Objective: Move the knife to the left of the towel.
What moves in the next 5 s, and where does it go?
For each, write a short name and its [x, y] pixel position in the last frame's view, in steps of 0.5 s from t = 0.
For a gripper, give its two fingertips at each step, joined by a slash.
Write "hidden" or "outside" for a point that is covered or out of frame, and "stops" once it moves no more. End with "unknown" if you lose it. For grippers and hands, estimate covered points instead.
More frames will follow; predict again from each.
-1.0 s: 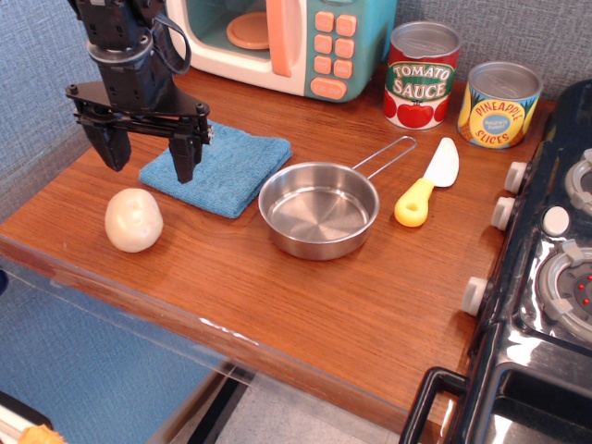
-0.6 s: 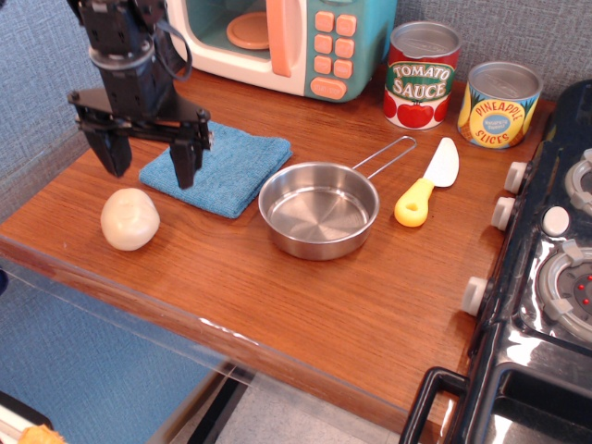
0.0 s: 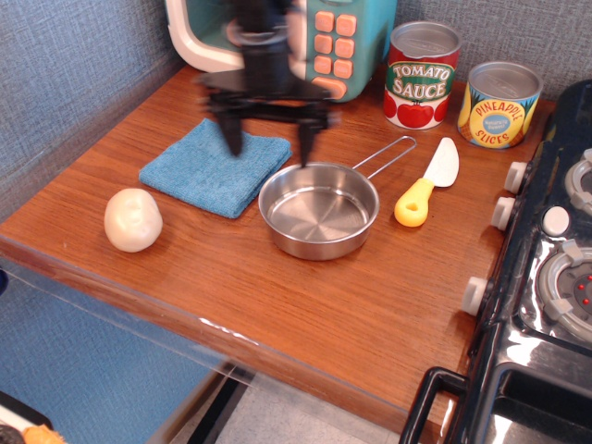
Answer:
yellow-handled toy knife: [428, 183] [430, 183] [437, 184] [444, 185] [441, 184] [438, 183] [445, 169] [428, 135] [285, 100] [170, 111] [101, 117]
black robot gripper: [235, 154]/[304, 165] [356, 152]/[426, 169] [378, 175]/[445, 193] [401, 199]/[465, 216] [408, 204]/[454, 216] [409, 205]/[444, 214] [416, 191]/[453, 201] [400, 156]/[438, 165] [254, 116]/[287, 124] [140, 122]/[167, 133] [70, 129]/[95, 140]

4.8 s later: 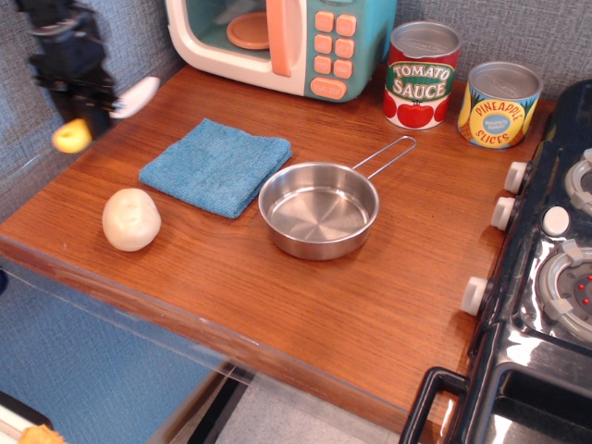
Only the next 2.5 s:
yellow-handled toy knife: [105, 116] [101, 121] [115, 136] [126, 147] stops
black robot gripper: [74, 128]/[99, 138] [69, 133]/[95, 144] [83, 145]/[110, 158] [97, 151]/[129, 164] [116, 129]/[161, 141] [131, 111]/[187, 122]

